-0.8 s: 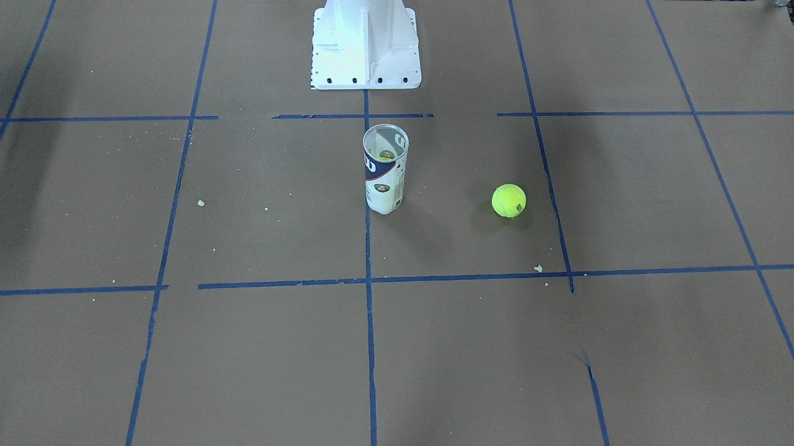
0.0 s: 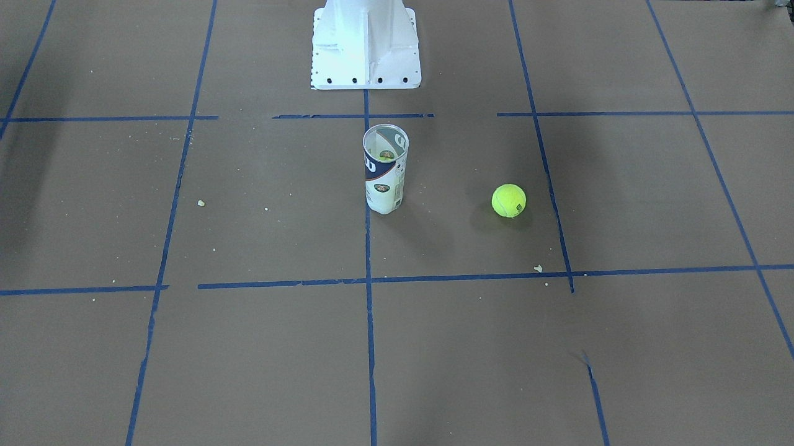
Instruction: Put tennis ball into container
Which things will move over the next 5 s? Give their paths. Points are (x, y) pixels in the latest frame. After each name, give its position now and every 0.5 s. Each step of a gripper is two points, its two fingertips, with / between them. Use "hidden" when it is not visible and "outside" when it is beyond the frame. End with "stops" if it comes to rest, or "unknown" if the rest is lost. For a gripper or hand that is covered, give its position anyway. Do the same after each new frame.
yellow-green tennis ball: (509, 201) (509, 201) (509, 201) (509, 201) (509, 201) (509, 201) (510, 196) (511, 189) (513, 182) (487, 167) (438, 146)
robot's left gripper: outside outside (790, 199)/(738, 187) (645, 210)/(601, 206) (567, 205)/(526, 206) (534, 201)/(494, 203) (530, 201)/(491, 203) (528, 202)/(491, 206) (522, 198)/(495, 201) (526, 158)/(495, 162) (469, 130)/(435, 137)

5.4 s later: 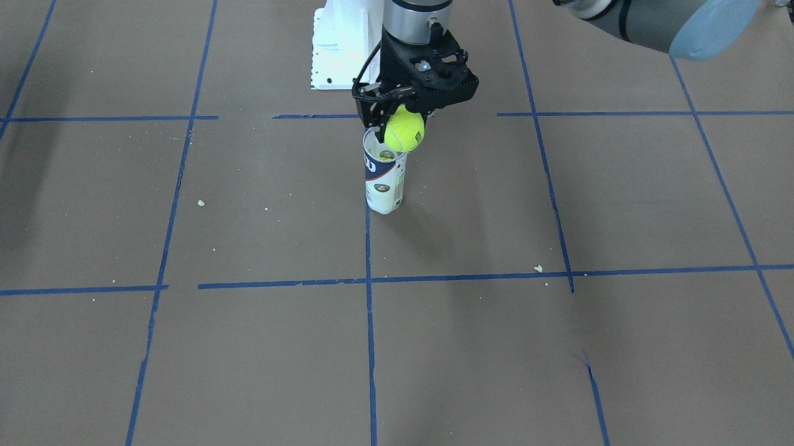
yellow-green tennis ball: (403, 131) (395, 128) (387, 125) (387, 136) (386, 146) stops
robot's left gripper: (419, 133)/(384, 143) (399, 127)/(365, 136) (402, 126)/(367, 135) (410, 121)/(360, 131) (474, 137)/(421, 138) (654, 194)/(594, 185) outside/(780, 186) outside outside outside outside

